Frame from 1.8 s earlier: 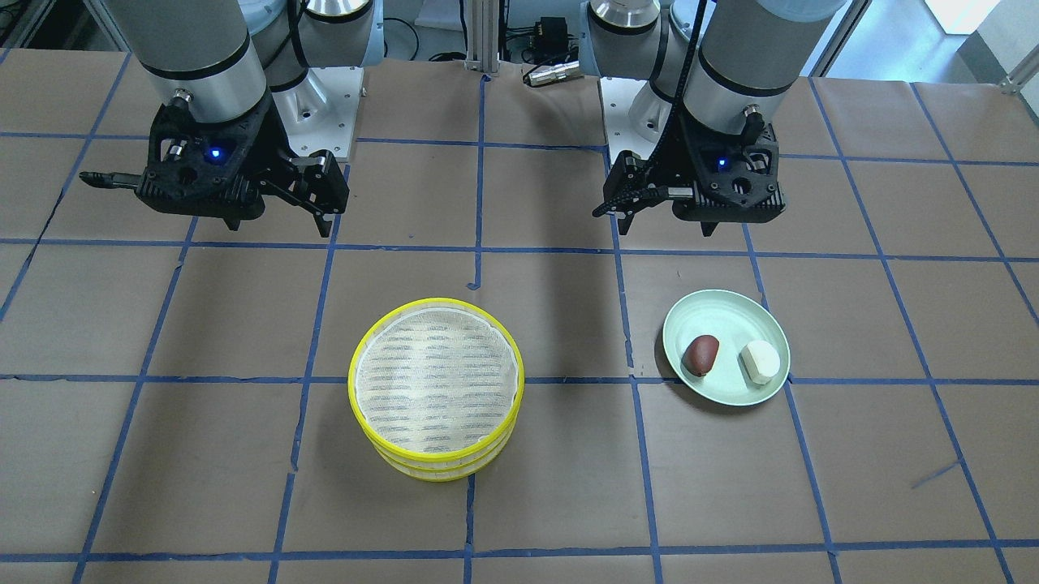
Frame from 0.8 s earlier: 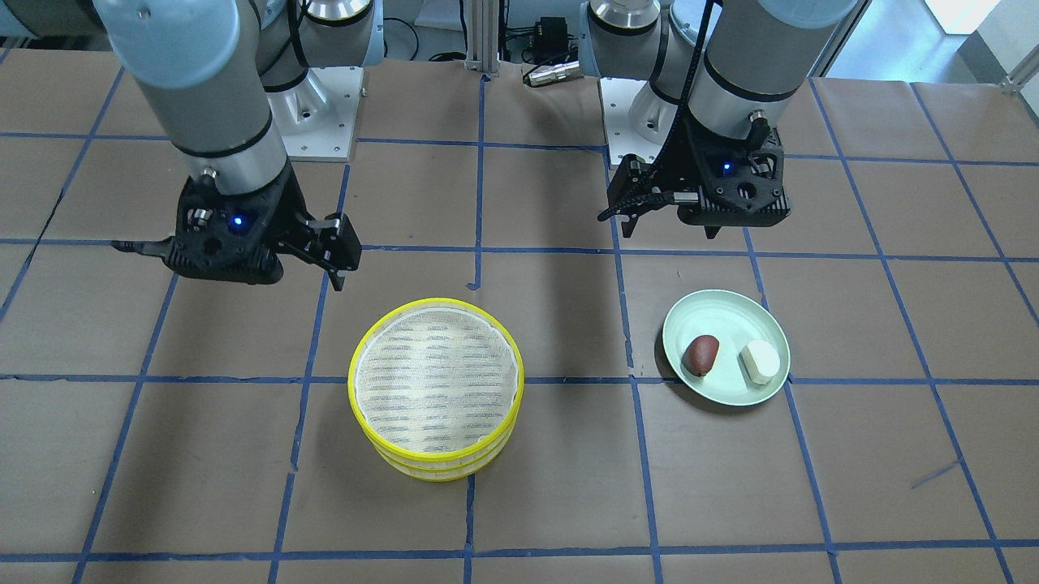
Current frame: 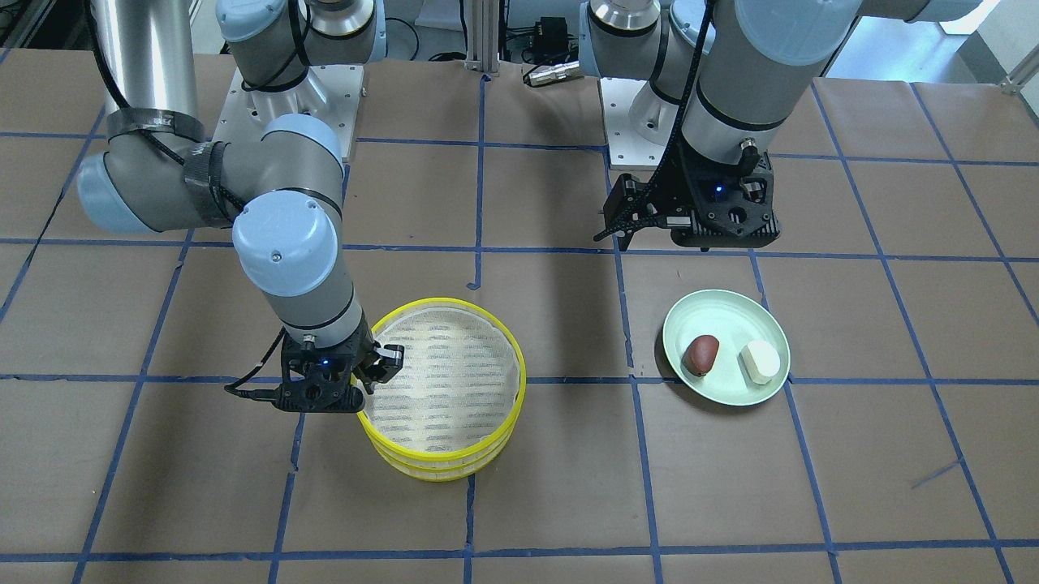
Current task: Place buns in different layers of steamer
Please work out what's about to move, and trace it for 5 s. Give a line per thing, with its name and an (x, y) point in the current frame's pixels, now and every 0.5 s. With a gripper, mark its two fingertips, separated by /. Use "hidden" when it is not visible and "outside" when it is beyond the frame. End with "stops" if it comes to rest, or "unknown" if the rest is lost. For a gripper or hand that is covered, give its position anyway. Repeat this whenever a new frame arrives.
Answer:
yellow-rimmed steamer layer: (440, 383) (418, 366) (395, 349) (295, 299) (199, 253) (190, 251) (180, 249) (172, 248) stops
white bun: (758, 360) (758, 360) (758, 360) (758, 360) (759, 360) (763, 362) (766, 364) (760, 370) (713, 397) (522, 381) (449, 382)
robot's left gripper: (699, 241)/(625, 241) (698, 243)/(625, 244) (778, 257)/(705, 260) (840, 308)/(778, 311) (814, 327)/(759, 328) (795, 341)/(746, 340) (775, 344)/(752, 343) (778, 354)/(775, 354) (689, 378)/(685, 378) (506, 362)/(499, 362) (444, 357)/(428, 355)
robot's right gripper: (376, 385)/(345, 385) (354, 385)/(348, 385) (302, 339)/(295, 339) (205, 262)/(197, 262) (95, 241)/(87, 240) (77, 238)/(69, 237) stops

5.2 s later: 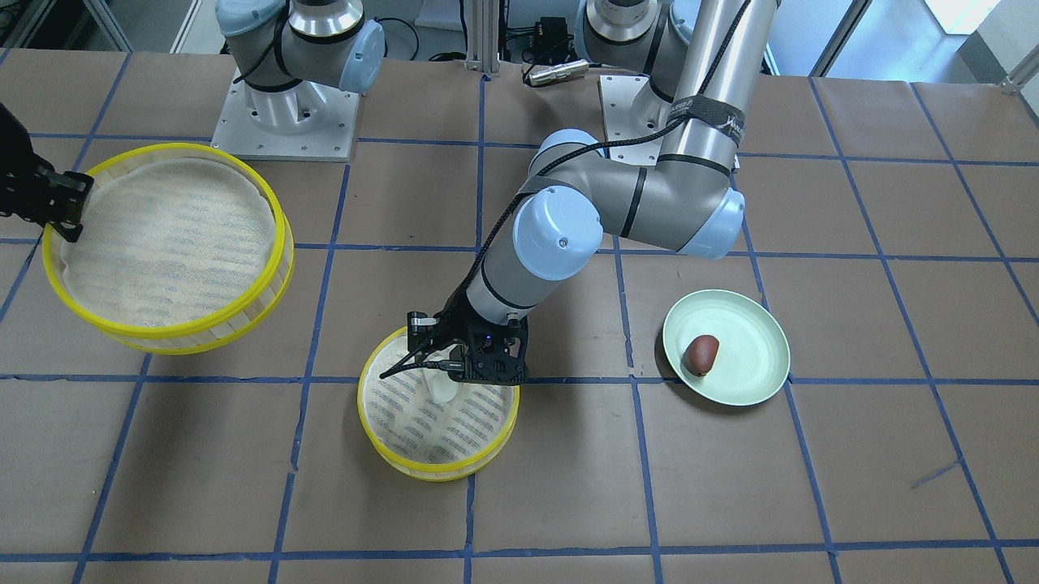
yellow-rimmed steamer layer: (167, 247) (225, 251) (283, 259) (334, 300) (385, 341) (430, 378) stops
brown bun: (700, 354) hidden hidden hidden hidden (716, 355) (732, 357) (719, 359) (675, 359) (630, 359) (565, 356)
robot's left gripper: (452, 359)/(422, 357) (534, 375)/(472, 376) (695, 390)/(634, 391) (736, 369)/(684, 363) (736, 350)/(691, 345) (723, 348)/(710, 347) (740, 346)/(733, 346) (734, 349)/(727, 349) (719, 354)/(712, 354) (677, 357)/(670, 357) (530, 332)/(522, 333)
robot's right gripper: (75, 234)/(68, 233) (98, 228)/(89, 227) (207, 246)/(200, 245) (323, 324)/(316, 323) (346, 346)/(339, 345) (351, 359)/(345, 358) (353, 361)/(347, 360) (359, 363)/(353, 361) (365, 362)/(357, 360) (368, 360)/(330, 353) (281, 289)/(207, 274)

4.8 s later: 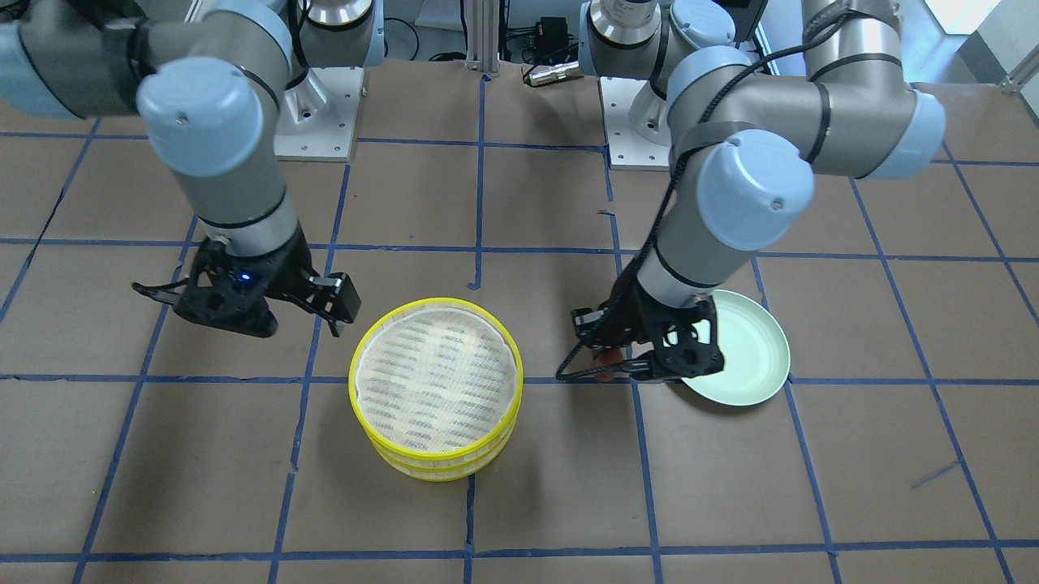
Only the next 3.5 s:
brown bun: (607, 359) (520, 353) (444, 350) (464, 363) stops
robot's left gripper: (606, 347)/(599, 348) (467, 322)/(459, 322) (460, 347)/(440, 348) (484, 349)/(427, 352) (553, 326)/(488, 328) (698, 231)/(623, 229) (729, 218)/(651, 219) (725, 244)/(648, 245)
robot's right gripper: (337, 331)/(274, 318) (236, 256)/(156, 246) (217, 244)/(136, 237) (216, 242)/(134, 237) (213, 242)/(130, 236) (248, 241)/(161, 240) (261, 236)/(174, 237) (295, 233)/(210, 235)

